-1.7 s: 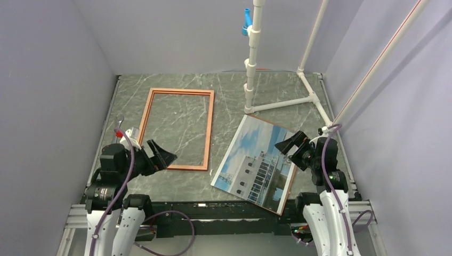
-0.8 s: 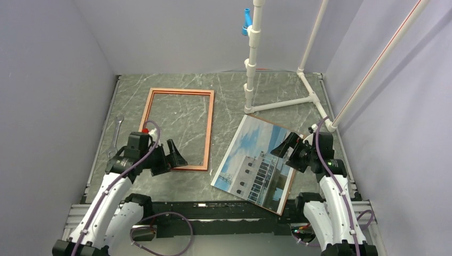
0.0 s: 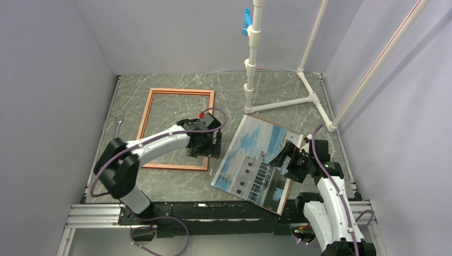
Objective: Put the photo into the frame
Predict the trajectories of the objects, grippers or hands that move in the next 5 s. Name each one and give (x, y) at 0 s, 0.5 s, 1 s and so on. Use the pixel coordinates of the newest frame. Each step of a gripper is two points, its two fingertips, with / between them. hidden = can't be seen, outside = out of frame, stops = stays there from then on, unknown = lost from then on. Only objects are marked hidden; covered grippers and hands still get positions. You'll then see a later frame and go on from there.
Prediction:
robot's left gripper: (197, 156)/(217, 157) (200, 165)/(211, 166) (210, 165)/(216, 165) (215, 162)/(220, 163) (208, 153)/(229, 154) (202, 173)/(218, 172) (202, 176)/(217, 175) (203, 181)/(216, 180) (204, 180)/(217, 180) (206, 180)/(219, 180) (211, 180)/(224, 181)
robot's right gripper: (270, 163)/(284, 174) (270, 165)/(284, 177) (270, 166)/(284, 178) (270, 165)/(284, 177) (269, 165)/(282, 176) (269, 167)/(282, 177) (268, 170)/(281, 180) (269, 167)/(282, 177) (270, 161)/(283, 172) (270, 156)/(283, 165) (268, 159)/(281, 169)

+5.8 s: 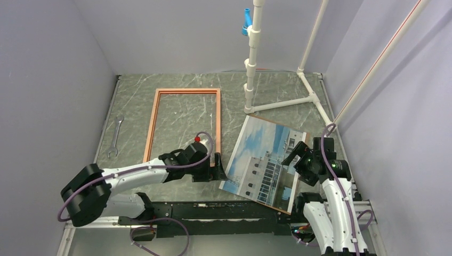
robot's left gripper: (209, 180)/(226, 178) (221, 178)/(236, 176) (223, 179)/(240, 179) (222, 176)/(241, 178) (216, 180)/(235, 183) (216, 182)/(233, 182) (219, 181)/(235, 182) stops
robot's right gripper: (283, 163)/(299, 177) (285, 166)/(300, 182) (278, 167)/(292, 182) (272, 165)/(285, 179) (275, 165)/(289, 179) (283, 164)/(298, 180) (278, 161)/(293, 175) (275, 160)/(289, 174) stops

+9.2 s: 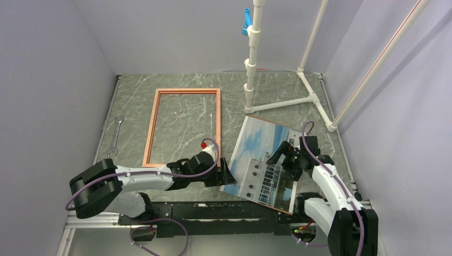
robot's left gripper: (223, 183)/(236, 181) (224, 184)/(231, 180) (230, 179)/(234, 176) (233, 176)/(237, 174) (232, 181)/(238, 178) (214, 185)/(226, 182) (222, 180)/(230, 176) (224, 173)/(231, 169) (230, 167)/(235, 165) (225, 166)/(230, 164) (226, 161)/(234, 158)

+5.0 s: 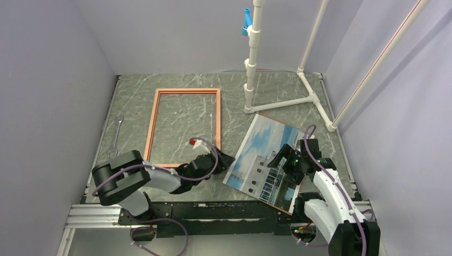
clear plastic sheet: (270, 162) (270, 162) (270, 162) (270, 162) (270, 162) (270, 162) (266, 164) (247, 168) (224, 167) (208, 160) (204, 154)
robot's left gripper: (226, 161)/(234, 157) (234, 146)/(250, 147) (234, 154)/(247, 154) (235, 159)/(243, 158) (233, 160)/(243, 159) (236, 161)/(245, 161) (238, 167)/(239, 167) (226, 162)/(226, 162) (188, 169)/(188, 169) (179, 170)/(179, 170) (162, 167)/(178, 158)
robot's right gripper: (268, 166)/(283, 178) (268, 167)/(283, 179) (268, 169)/(283, 181) (268, 169)/(283, 181) (268, 169)/(283, 181) (268, 171)/(283, 183) (269, 164)/(284, 176) (269, 163)/(284, 174) (265, 162)/(278, 172) (261, 161)/(273, 171) (247, 164)/(261, 172)

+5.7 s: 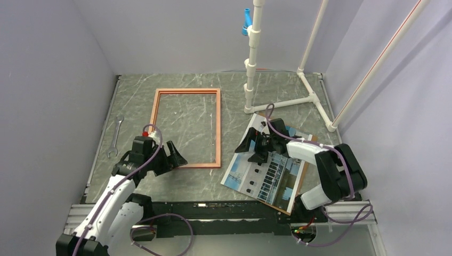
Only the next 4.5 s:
copper-coloured picture frame: (184, 127) (185, 127) (185, 127) (185, 127) (185, 127) (185, 127) (185, 127) (184, 130) (181, 136) (179, 141)
clear plastic sheet: (203, 152) (202, 150) (202, 148) (203, 147) (216, 142) (248, 132) (267, 125) (272, 124) stops
robot's left gripper: (172, 168)/(186, 162) (176, 174)/(189, 167) (177, 173)/(190, 166) (174, 166)/(188, 159) (169, 164)/(185, 158) (175, 163)/(191, 159) (185, 161)/(200, 161) (199, 165)/(212, 166) (208, 170)/(216, 171) (199, 173)/(217, 176)
robot's right gripper: (235, 151)/(248, 160) (226, 148)/(236, 156) (226, 150)/(228, 155) (228, 155)/(228, 155) (239, 153)/(239, 153) (269, 145)/(269, 145) (287, 146)/(287, 146) (288, 146)/(288, 146) (288, 146)/(288, 146) (285, 148)/(286, 148)

